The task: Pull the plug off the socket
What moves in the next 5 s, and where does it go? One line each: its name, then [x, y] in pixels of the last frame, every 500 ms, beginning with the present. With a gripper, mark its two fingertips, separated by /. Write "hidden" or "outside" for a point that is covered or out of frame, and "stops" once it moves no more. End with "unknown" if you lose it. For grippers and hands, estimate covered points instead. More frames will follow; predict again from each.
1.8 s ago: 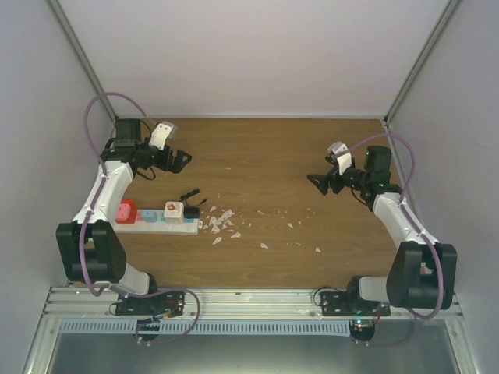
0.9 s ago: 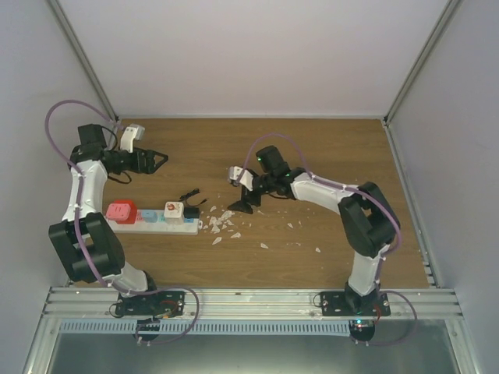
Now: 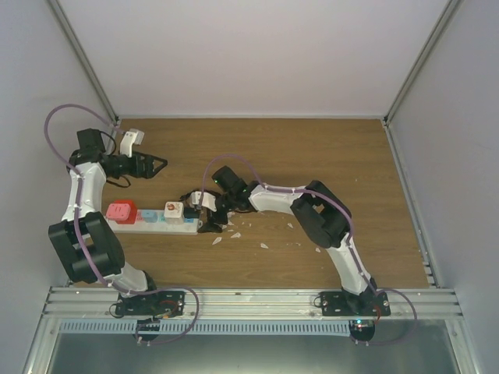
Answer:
white power strip: [153, 222] [153, 222] [153, 222] [171, 219] [196, 215] [222, 212] [250, 216] [271, 220] stops
pink square plug: [119, 211] [119, 211] [119, 211] [138, 207] [165, 202] [192, 199] [221, 202] [243, 208] stops
red cube socket: [125, 212] [125, 212] [125, 212] [143, 208] [169, 204] [195, 200] [223, 203] [244, 208] [247, 210] stops
small blue adapter: [149, 216] [149, 216] [149, 216] [167, 212] [193, 207] [220, 204] [247, 208] [269, 213] stops
white printed cube adapter: [174, 213] [174, 213] [174, 213] [193, 209] [219, 205] [246, 202] [274, 207] [295, 211] stops
black adapter with cable: [192, 211] [192, 211] [192, 211] [210, 208] [235, 204] [261, 201] [291, 207] [312, 211] stops
robot's left gripper: [149, 158]/[166, 162] [147, 160]/[164, 164] [148, 160]/[164, 165] [148, 161]/[165, 166] [159, 161]/[174, 168] [168, 162]/[184, 169] [173, 162]/[189, 171] [194, 173]/[207, 187] [207, 176]/[218, 195] [220, 185]/[227, 212] [239, 198]/[239, 230]
robot's right gripper: [199, 231]/[198, 207] [193, 235]/[192, 210] [192, 235]/[191, 213] [204, 233]/[203, 211] [237, 227]/[236, 206] [259, 224]/[258, 203] [286, 229]/[286, 208] [308, 234]/[306, 213] [315, 233]/[314, 207] [327, 228]/[330, 202] [314, 204]/[322, 177]

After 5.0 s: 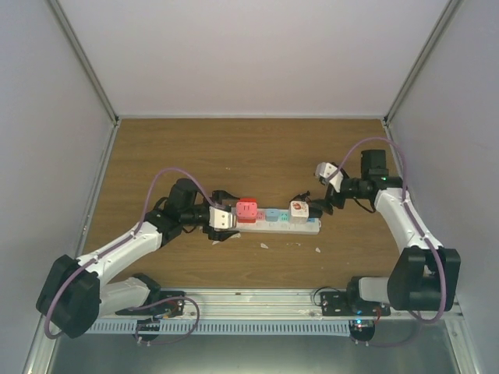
robot's left gripper: [239, 200]/[238, 231] [240, 207]/[239, 232] [245, 204]/[244, 223] [245, 206]/[244, 218] [248, 203]/[248, 212] [249, 197]/[249, 205] [244, 195]/[244, 204] stops
robot's right gripper: [307, 202]/[315, 175] [284, 198]/[290, 170] [283, 198]/[290, 170] [283, 197]/[290, 170] [283, 199]/[289, 171] [270, 209]/[273, 181] [256, 217]/[257, 190] [246, 223]/[248, 197] [245, 220]/[246, 197] stops

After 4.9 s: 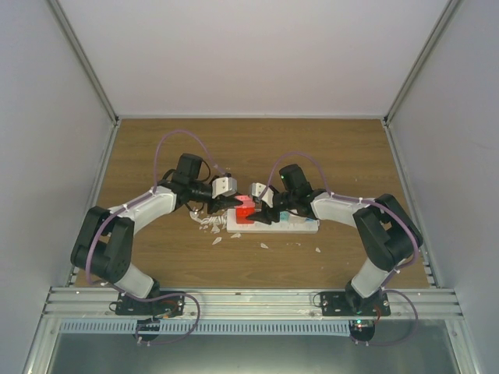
pink square plug: [243, 201] [242, 194] [240, 191] [237, 183] [234, 174] [233, 170] [234, 169] [235, 168] [235, 168] [236, 170] [239, 175]
robot's left gripper: [242, 198]/[242, 203] [243, 190]/[243, 194] [241, 190]/[241, 194] [233, 183]/[234, 188] [227, 166]/[228, 171] [227, 165]/[228, 170] [230, 166]/[231, 171] [227, 161]/[228, 166] [230, 163]/[231, 168] [231, 168]/[232, 173] [233, 171]/[234, 176]
robot's right gripper: [247, 217]/[249, 201] [247, 218]/[248, 201] [247, 221]/[249, 199] [249, 207]/[251, 182] [250, 207]/[246, 184] [248, 209]/[242, 185] [247, 207]/[240, 184] [248, 209]/[240, 186] [247, 206]/[240, 183] stops

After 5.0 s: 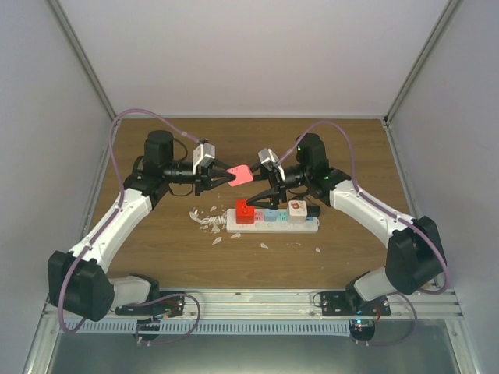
pink square plug: [239, 175] [242, 178] [237, 176] [199, 154] [166, 140] [154, 144] [149, 146] [149, 150] stops
robot's left gripper: [234, 171]/[234, 176] [236, 174]/[236, 178] [231, 172]/[232, 176] [199, 148]/[201, 151] [158, 140]/[161, 140] [146, 145]/[149, 144] [145, 145]/[147, 145] [140, 148]/[150, 146] [135, 139]/[151, 140] [170, 141]/[187, 152] [217, 175]/[224, 196]
robot's right gripper: [247, 203]/[240, 180] [247, 201]/[240, 178] [249, 195]/[243, 169] [260, 189]/[261, 161] [264, 200]/[266, 173] [264, 201]/[266, 174] [263, 202]/[266, 176] [263, 202]/[266, 176] [264, 203]/[266, 176] [265, 209]/[267, 181] [266, 212]/[268, 185]

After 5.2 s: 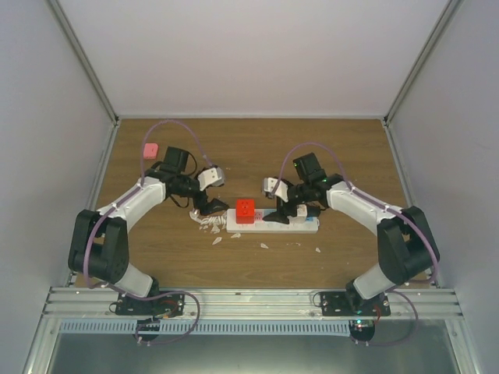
red cube socket: [245, 211] [245, 211] [245, 211] [245, 211] [245, 211] [245, 211] [243, 212] [242, 212] [240, 211] [241, 208] [230, 198]
robot's left gripper: [223, 185]/[228, 208] [232, 195]/[234, 220] [240, 197]/[240, 220] [244, 199]/[244, 220] [245, 202]/[245, 219] [245, 201]/[246, 218] [242, 202]/[243, 219] [241, 202]/[242, 219] [239, 201]/[241, 217] [240, 198]/[241, 216] [229, 190]/[232, 207]
robot's right gripper: [264, 219]/[264, 193] [265, 221]/[265, 200] [268, 220]/[268, 206] [269, 219]/[269, 209] [269, 219]/[269, 212] stops

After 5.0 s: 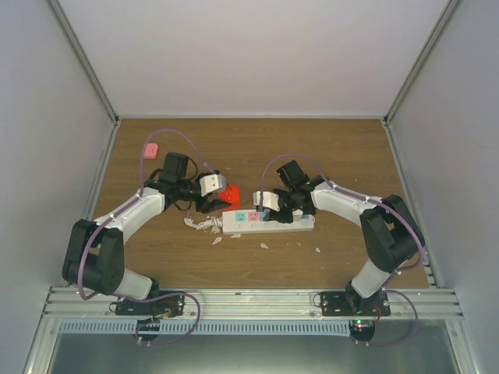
red cube socket: [229, 197] [206, 165] hidden hidden hidden hidden hidden hidden [173, 147] stops
robot's left gripper: [227, 187]/[230, 204] [201, 151]/[205, 170] [187, 148]/[188, 167] [178, 146]/[172, 162] [174, 144]/[166, 157] [176, 142]/[168, 155] [181, 137]/[170, 153] [191, 120]/[177, 143] [195, 107]/[196, 137] [185, 115]/[205, 140] [195, 139]/[214, 159]
robot's right gripper: [266, 219]/[265, 212] [268, 219]/[268, 202] [265, 213]/[266, 191] [264, 213]/[265, 191] [264, 213]/[265, 191] [265, 213]/[266, 190] [265, 214]/[266, 191] [265, 213]/[267, 187] [266, 204]/[271, 174] [276, 184]/[287, 154] [290, 169]/[308, 141]

